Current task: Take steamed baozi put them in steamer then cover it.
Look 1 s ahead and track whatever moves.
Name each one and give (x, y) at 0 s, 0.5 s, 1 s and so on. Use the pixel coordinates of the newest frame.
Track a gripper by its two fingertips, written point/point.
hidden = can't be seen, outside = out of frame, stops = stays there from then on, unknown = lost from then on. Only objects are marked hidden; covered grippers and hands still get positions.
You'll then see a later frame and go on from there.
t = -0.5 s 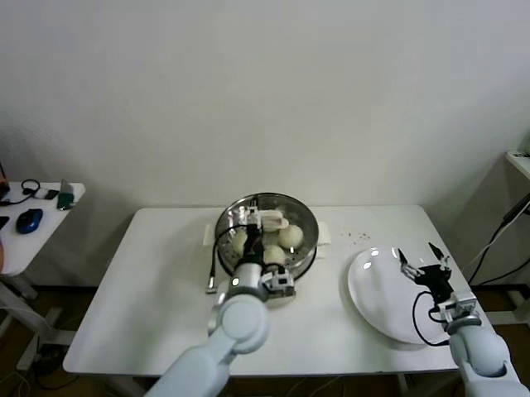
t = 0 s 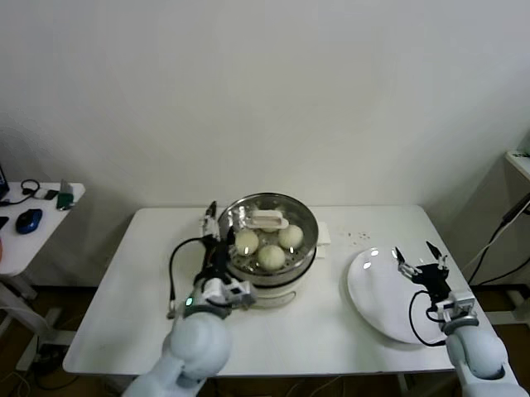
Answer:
robot's left gripper: (219, 203)/(235, 227) (159, 239)/(192, 253) (145, 258)/(182, 263)
robot's right gripper: (428, 242)/(397, 247) (422, 245)/(390, 250) (414, 252)/(383, 257)

